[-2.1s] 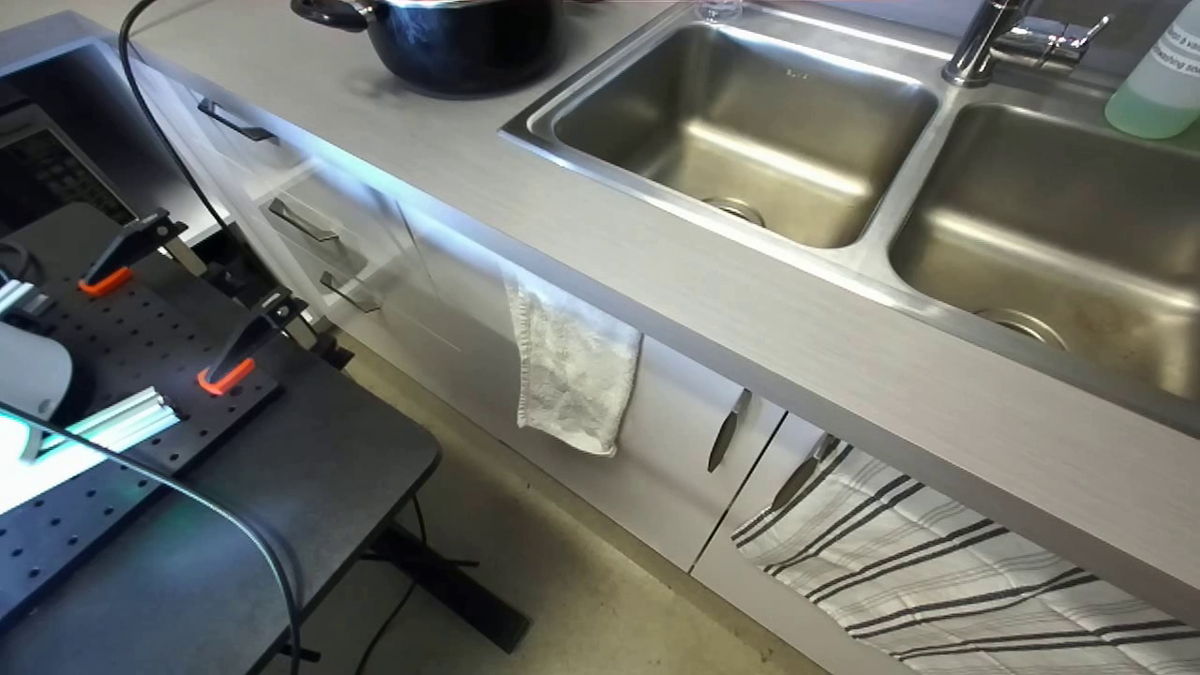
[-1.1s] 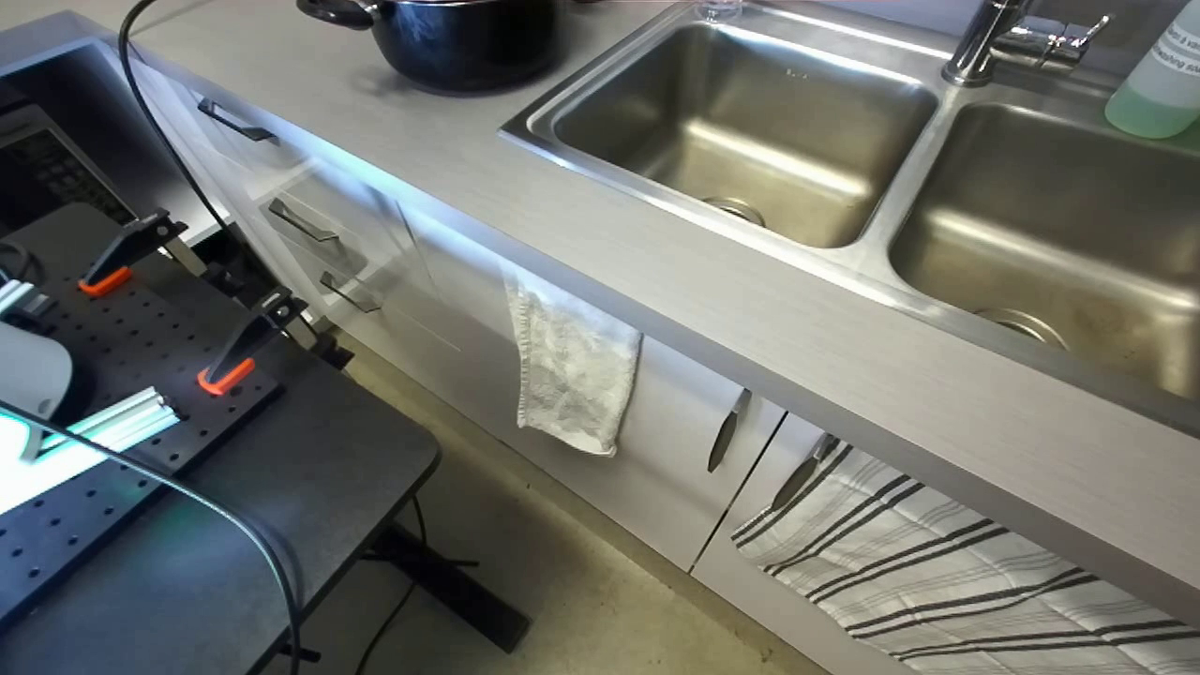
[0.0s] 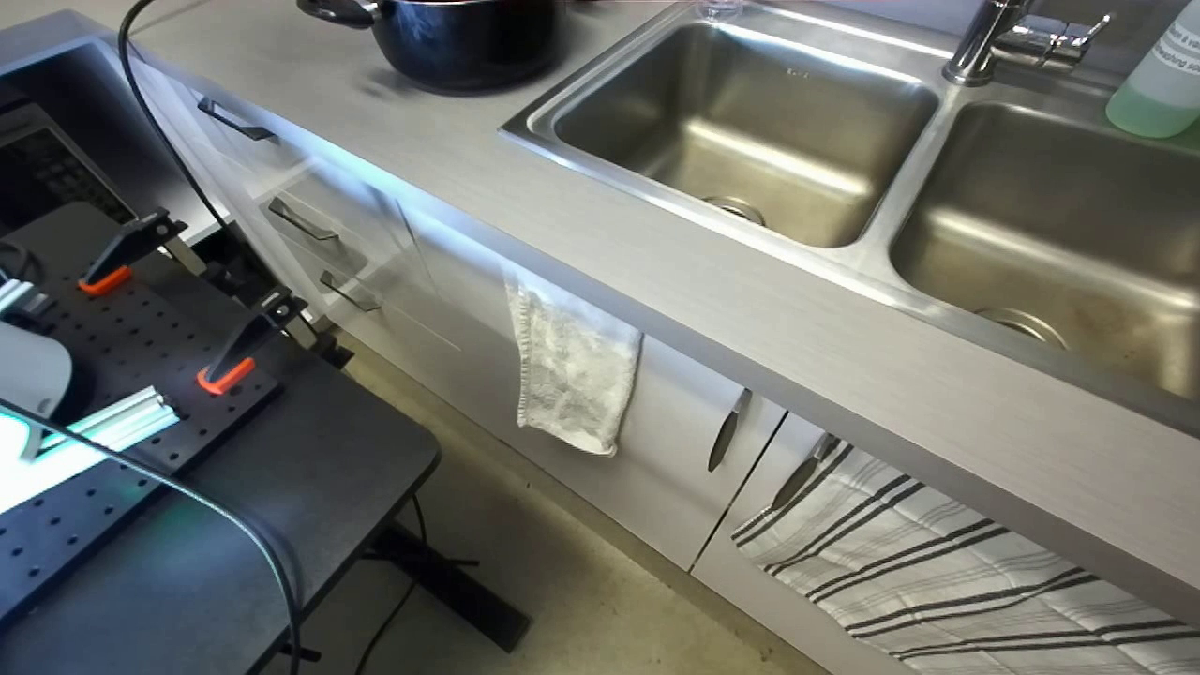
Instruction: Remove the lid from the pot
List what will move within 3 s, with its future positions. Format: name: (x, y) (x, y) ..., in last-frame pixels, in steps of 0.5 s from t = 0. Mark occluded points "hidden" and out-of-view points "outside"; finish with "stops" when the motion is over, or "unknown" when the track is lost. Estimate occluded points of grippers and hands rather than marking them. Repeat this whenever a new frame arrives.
glass pot lid: hidden (172, 0) (241, 20) (286, 32) (299, 31) stops

